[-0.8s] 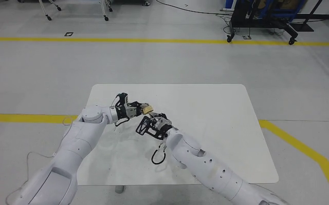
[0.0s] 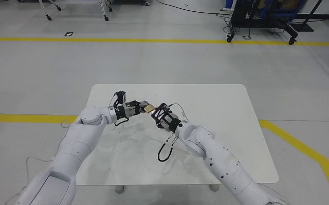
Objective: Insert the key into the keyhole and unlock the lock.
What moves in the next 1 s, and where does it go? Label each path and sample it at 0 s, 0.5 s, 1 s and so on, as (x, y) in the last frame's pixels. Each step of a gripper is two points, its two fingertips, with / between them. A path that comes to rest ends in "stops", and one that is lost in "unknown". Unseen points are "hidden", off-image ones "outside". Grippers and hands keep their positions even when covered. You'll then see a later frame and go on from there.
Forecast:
brass padlock: (148, 108) (155, 118) (163, 131)
small silver key: (153, 112) (159, 123) (167, 137)
robot's left gripper: (149, 104)/(149, 104) (155, 114)/(155, 114) (162, 128)/(164, 126)
robot's right gripper: (151, 115)/(156, 110) (178, 113)/(199, 95) (176, 114)/(197, 95)

